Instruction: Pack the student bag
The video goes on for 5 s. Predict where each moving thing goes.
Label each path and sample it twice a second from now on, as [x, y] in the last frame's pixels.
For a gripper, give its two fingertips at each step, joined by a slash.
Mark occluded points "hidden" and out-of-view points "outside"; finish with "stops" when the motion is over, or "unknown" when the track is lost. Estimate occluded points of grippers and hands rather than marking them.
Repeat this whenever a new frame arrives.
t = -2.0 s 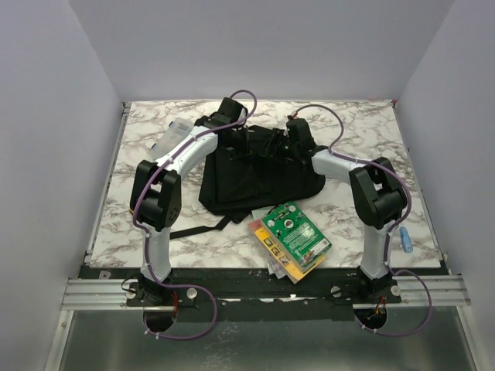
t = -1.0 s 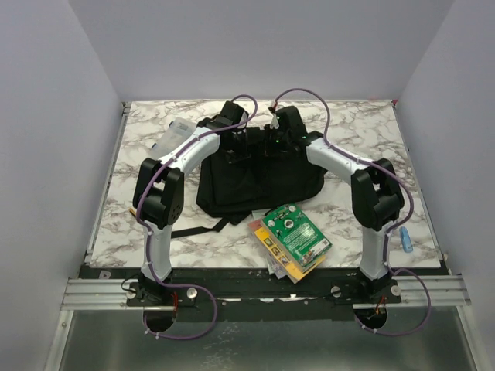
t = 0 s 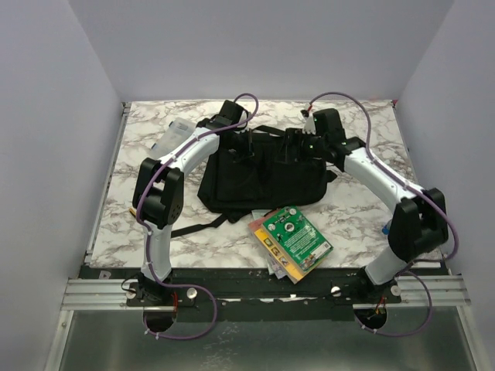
short grey cylinder with blue cap: [390, 226] [390, 226] [390, 226] [390, 226] [389, 226] [390, 204] [300, 167] [279, 167] [268, 168] [267, 168] [266, 172]
robot's right gripper: [277, 159]/[295, 159] [361, 172]/[384, 187] [396, 198]/[410, 223] [388, 211]/[400, 234] [388, 217]/[394, 229] [388, 200]/[394, 208] [301, 161]/[306, 165] [273, 163]/[276, 168] [267, 164]/[269, 170] [261, 162]/[264, 171] [260, 163]/[265, 174]

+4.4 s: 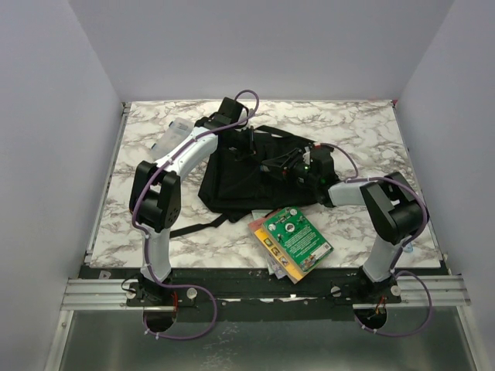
short grey cylinder with blue cap: [267, 168] [266, 171] [265, 174] stops
light blue marker: [406, 240] [406, 240] [406, 240] [406, 240] [405, 239] [399, 237] [390, 232] [386, 230] [375, 225] [359, 214] [355, 212]
robot's right gripper: [263, 164]/[264, 170] [260, 163]/[265, 175] [270, 151]/[282, 159] [383, 167]/[395, 190] [415, 216]/[414, 243] [405, 217]/[406, 244] [396, 211]/[401, 237] [386, 209]/[393, 234] [382, 216]/[385, 226] [360, 199]/[365, 210] [346, 203]/[357, 218]

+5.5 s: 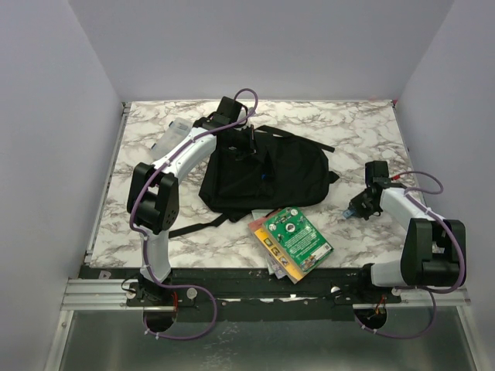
light blue marker: [353, 211] [350, 174] [291, 173] [262, 171] [262, 170] [262, 173] [263, 174] [264, 175] hidden hidden hidden
robot's left gripper: [264, 161]/[264, 161] [264, 161]/[264, 161] [263, 162]/[263, 162] [262, 162]/[262, 162] [262, 161]/[262, 161] [262, 161]/[262, 161] [262, 161]/[262, 161] [262, 161]/[262, 161] [243, 148]/[261, 145] [248, 205]/[261, 202] [256, 198]/[263, 196]
robot's right gripper: [353, 213]/[354, 214] [355, 183]/[357, 184] [271, 175]/[273, 176] [259, 170]/[260, 171] [261, 163]/[266, 166] [265, 165]/[274, 169] [259, 193]/[272, 193] [266, 194]/[268, 194] [265, 194]/[266, 194] stops

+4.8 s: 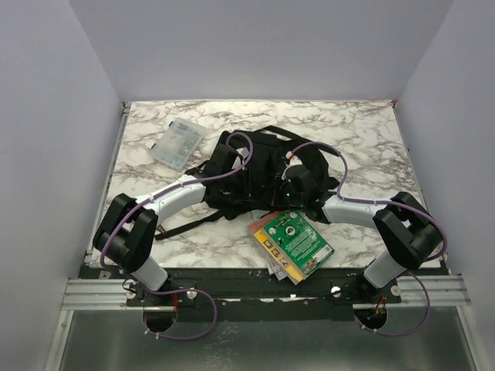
robot's left gripper: [256, 201]/[262, 200] [258, 193]/[266, 192] [258, 195]/[265, 194] [256, 197]/[264, 196] [262, 196]/[264, 195] [263, 194]/[263, 194] [279, 166]/[279, 166] [277, 163]/[277, 163] [273, 170]/[273, 170] stops
robot's right gripper: [263, 197]/[263, 197] [263, 197]/[263, 197] [263, 197]/[263, 197] [263, 198]/[263, 198] [263, 198]/[264, 198] [262, 198]/[262, 198] [265, 192]/[265, 192] [266, 191]/[273, 190] [267, 184]/[284, 179] [287, 168]/[298, 165] [266, 193]/[274, 191]

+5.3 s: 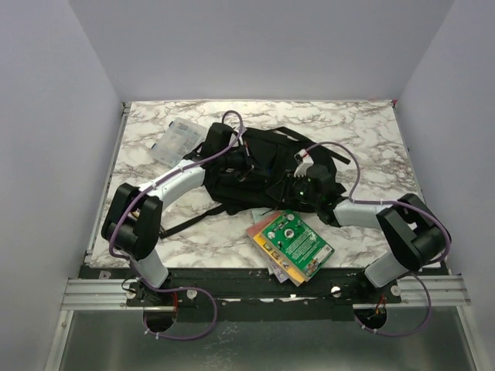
robot's left gripper: [270, 175]/[270, 175] [264, 148]/[264, 148] [261, 174]/[264, 172] [236, 196]/[252, 192] [233, 216]/[248, 210] [235, 215]/[249, 210] [245, 213]/[259, 208] [252, 202]/[259, 201] [238, 205]/[248, 201] [239, 206]/[247, 202] [244, 207]/[253, 202]
robot's right gripper: [268, 190]/[271, 190] [272, 199]/[272, 199] [271, 199]/[279, 198] [268, 198]/[282, 186] [264, 189]/[271, 181] [264, 190]/[268, 184] [259, 182]/[260, 182] [255, 186]/[257, 186] [250, 185]/[257, 182] [256, 181]/[264, 174] [257, 185]/[266, 181]

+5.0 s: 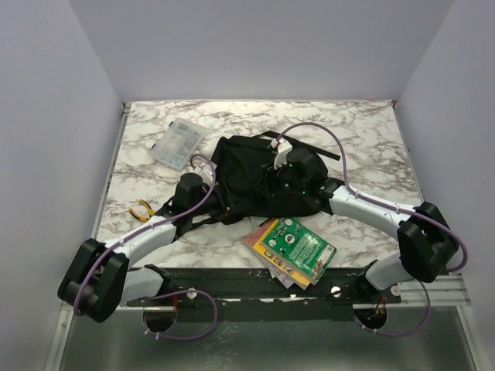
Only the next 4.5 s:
robot's left gripper: [243, 209]/[251, 204] [256, 195]/[266, 193] [253, 198]/[253, 198] [252, 200]/[252, 200] [249, 198]/[249, 198] [248, 198]/[248, 198] [258, 189]/[258, 189] [260, 186]/[260, 186] [260, 161]/[260, 161] [250, 165]/[250, 165]
robot's right gripper: [256, 186]/[265, 181] [269, 197]/[277, 197] [262, 199]/[268, 199] [254, 177]/[261, 179] [262, 190]/[266, 190] [271, 194]/[271, 194] [265, 207]/[273, 206] [254, 200]/[260, 199] [258, 205]/[258, 205] [252, 210]/[262, 206]

